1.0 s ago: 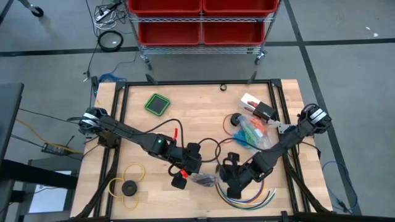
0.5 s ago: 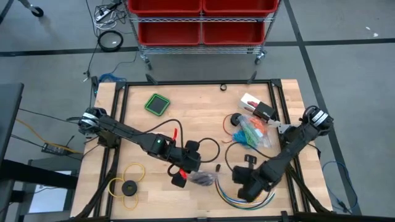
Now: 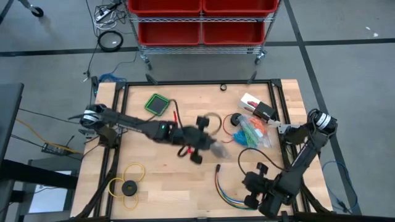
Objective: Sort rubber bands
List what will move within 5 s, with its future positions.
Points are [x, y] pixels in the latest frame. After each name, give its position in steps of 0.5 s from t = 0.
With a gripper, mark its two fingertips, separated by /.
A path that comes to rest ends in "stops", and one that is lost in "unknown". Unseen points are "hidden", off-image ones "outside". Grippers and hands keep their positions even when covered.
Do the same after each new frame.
clear bag of dark rubber bands: [219, 149] [231, 132] [237, 130] [239, 129] [235, 125] stops
robot's left gripper: [215, 143]/[215, 143] [227, 118]/[227, 119] [241, 116]/[241, 116] [234, 118]/[233, 126] [230, 110]/[228, 121] [203, 107]/[201, 118] [173, 114]/[173, 125] [158, 124]/[158, 133] [158, 126]/[159, 135] stops
robot's right gripper: [243, 182]/[243, 182] [239, 189]/[239, 189] [235, 188]/[235, 188] [234, 189]/[234, 189] [233, 189]/[233, 189] [232, 178]/[232, 178] [247, 159]/[247, 159] [253, 151]/[253, 151] [255, 148]/[255, 148] [256, 141]/[256, 141] [254, 133]/[254, 133]

